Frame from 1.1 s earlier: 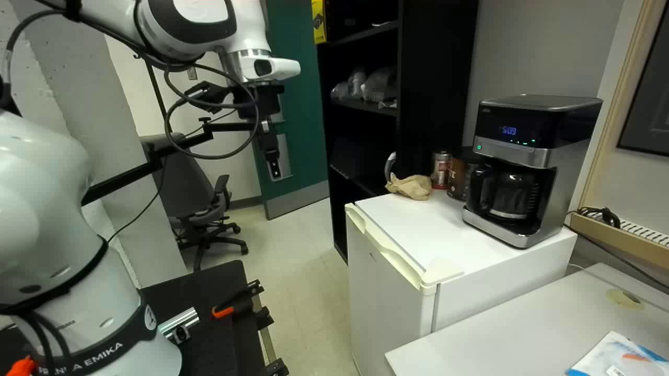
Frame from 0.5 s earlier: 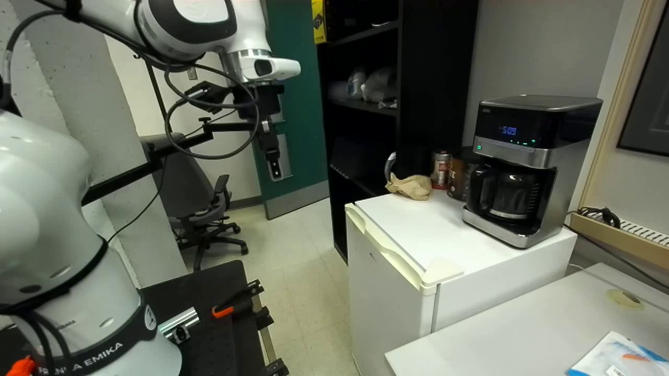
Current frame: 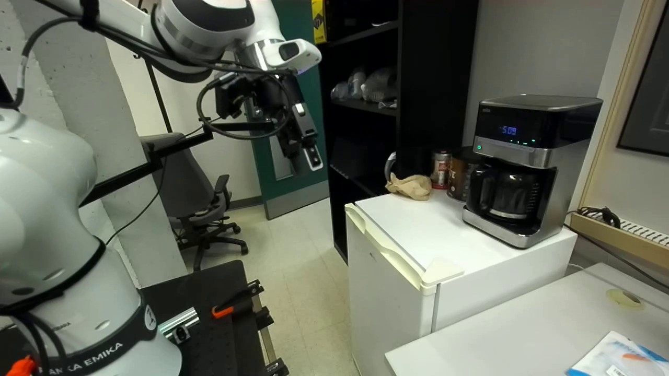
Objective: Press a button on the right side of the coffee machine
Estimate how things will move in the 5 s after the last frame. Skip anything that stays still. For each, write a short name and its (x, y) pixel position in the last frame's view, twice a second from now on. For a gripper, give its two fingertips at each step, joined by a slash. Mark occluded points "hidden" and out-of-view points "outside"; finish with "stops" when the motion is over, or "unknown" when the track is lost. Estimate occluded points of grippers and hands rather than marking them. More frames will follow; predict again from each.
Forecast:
gripper: (318, 169)/(305, 175) (392, 145)/(368, 163) (448, 140)/(437, 148) (482, 146)/(481, 146) (502, 143)/(501, 143) (510, 150)/(510, 150) (510, 148)/(510, 149) (512, 150)/(511, 151) (519, 149)/(518, 150) (521, 150)/(520, 150) (519, 156)/(519, 156)

